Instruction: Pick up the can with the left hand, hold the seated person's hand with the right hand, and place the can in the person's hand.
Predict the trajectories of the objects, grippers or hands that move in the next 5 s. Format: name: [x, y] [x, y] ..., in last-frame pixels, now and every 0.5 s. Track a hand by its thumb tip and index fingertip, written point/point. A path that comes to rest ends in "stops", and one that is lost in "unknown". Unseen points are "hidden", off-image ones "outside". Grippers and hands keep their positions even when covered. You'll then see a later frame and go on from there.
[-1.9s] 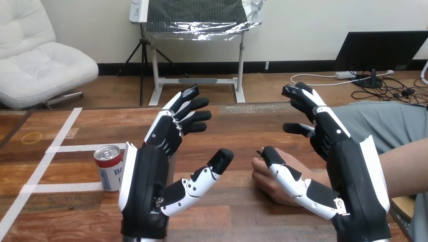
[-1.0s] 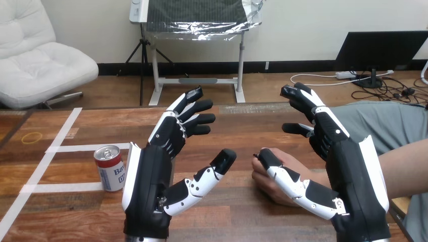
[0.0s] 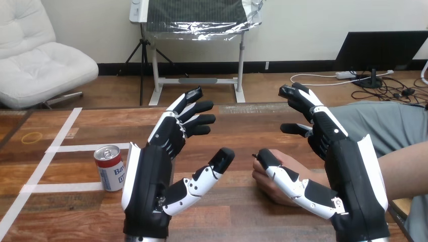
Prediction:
left robot hand: [230, 151]/[200, 89] [220, 145]/[188, 83] [211, 139]/[176, 78] [183, 133]/[141, 71] [146, 125]/[94, 68] [124, 131]/[69, 82] [119, 139]/[62, 95] [128, 147]/[71, 104] [133, 149]/[79, 105] [138, 150]/[87, 106] [142, 152]/[94, 108]
right robot hand: [260, 152]/[280, 91] [260, 152]/[279, 91] [260, 152]/[279, 92] [259, 153]/[278, 93] [259, 153]/[277, 94] [259, 152]/[276, 94] [259, 153]/[275, 97] [259, 155]/[274, 101] [258, 156]/[273, 102] stops

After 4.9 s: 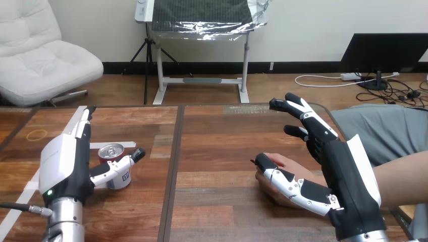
left robot hand: [142, 151]/[94, 107] [141, 154]/[94, 111] [140, 157]/[94, 116] [137, 160]/[95, 124] [136, 161]/[96, 130] [136, 159]/[96, 129] [136, 156]/[97, 128] [138, 158]/[98, 129] [140, 158]/[101, 130] [143, 158]/[106, 131] [147, 158]/[111, 131]

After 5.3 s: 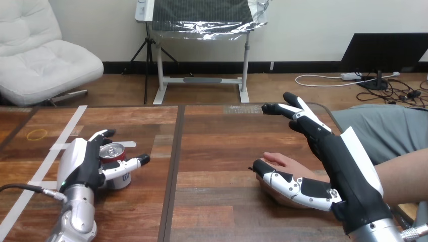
left robot hand: [148, 158]/[114, 132] [150, 158]/[120, 132] [148, 160]/[121, 134] [147, 162]/[123, 135] [146, 163]/[125, 137] [145, 165]/[126, 139] [142, 170]/[125, 143] [138, 175]/[122, 146] [133, 179]/[118, 150] [130, 182]/[115, 152] [130, 184]/[116, 154]

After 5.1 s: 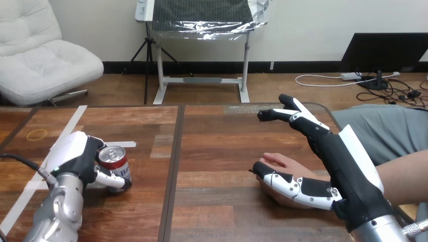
red and white drink can: [115, 168] [118, 167] [120, 164] [119, 163] [119, 163] [119, 163] [122, 164] [138, 160] [156, 156] [183, 154] [206, 147]
left robot hand: [130, 184]/[116, 154] [134, 182]/[119, 152] [136, 179]/[121, 149] [136, 177]/[121, 148] [136, 176]/[120, 148] [137, 176]/[120, 148] [140, 177]/[123, 149] [155, 176]/[138, 145] [173, 174]/[157, 140] [199, 173]/[185, 137] [222, 168]/[209, 129]
right robot hand: [255, 165]/[258, 115] [255, 165]/[258, 115] [255, 165]/[258, 116] [255, 165]/[258, 116] [255, 165]/[258, 116] [255, 165]/[258, 115] [255, 165]/[258, 114] [265, 164]/[271, 111] [281, 165]/[288, 108] [303, 172]/[313, 112] [325, 183]/[331, 121]

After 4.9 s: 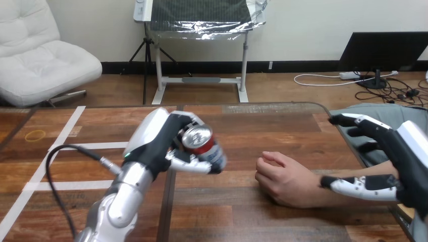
red and white drink can: [204, 148] [215, 141] [225, 136] [225, 138] [225, 138] [225, 139] [225, 140] [224, 140] stops
left robot hand: [220, 169]/[207, 130] [232, 164]/[219, 123] [241, 160]/[229, 117] [241, 162]/[229, 119] [241, 162]/[229, 120] [241, 162]/[229, 120] [241, 163]/[228, 121] [240, 164]/[228, 122] stops
right robot hand: [321, 181]/[330, 120] [340, 189]/[338, 126] [356, 198]/[345, 134] [364, 209]/[342, 146] [365, 221]/[336, 164] [366, 227]/[331, 174] [361, 228]/[329, 176] [356, 229]/[326, 177] [350, 229]/[324, 178] [348, 226]/[324, 178] [347, 223]/[325, 178]

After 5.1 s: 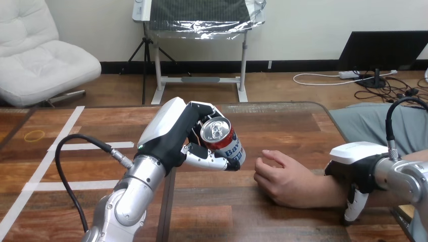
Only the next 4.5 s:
red and white drink can: [223, 143] [223, 143] [222, 143] [220, 142] [219, 142] [220, 143] [223, 142] [228, 138] [235, 134] [240, 128]
left robot hand: [239, 166]/[226, 124] [239, 166]/[226, 124] [238, 166]/[225, 124] [236, 165]/[223, 123] [235, 165]/[223, 123] [236, 166]/[223, 124] [239, 165]/[225, 123] [245, 160]/[229, 118] [252, 154]/[234, 113] [256, 148]/[238, 108]
right robot hand: [346, 223]/[325, 178] [344, 221]/[325, 179] [344, 221]/[326, 179] [344, 221]/[326, 179] [344, 222]/[328, 180] [345, 223]/[330, 180] [347, 224]/[332, 181] [349, 225]/[333, 180] [349, 225]/[333, 179] [349, 223]/[331, 177]
person's hand: [262, 152]/[258, 160] [262, 152]/[258, 160] [263, 152]/[258, 160] [263, 152]/[259, 160] [265, 152]/[258, 160] [266, 153]/[258, 160] [267, 155]/[258, 161] [265, 156]/[252, 165] [264, 151]/[241, 173] [265, 142]/[231, 185]

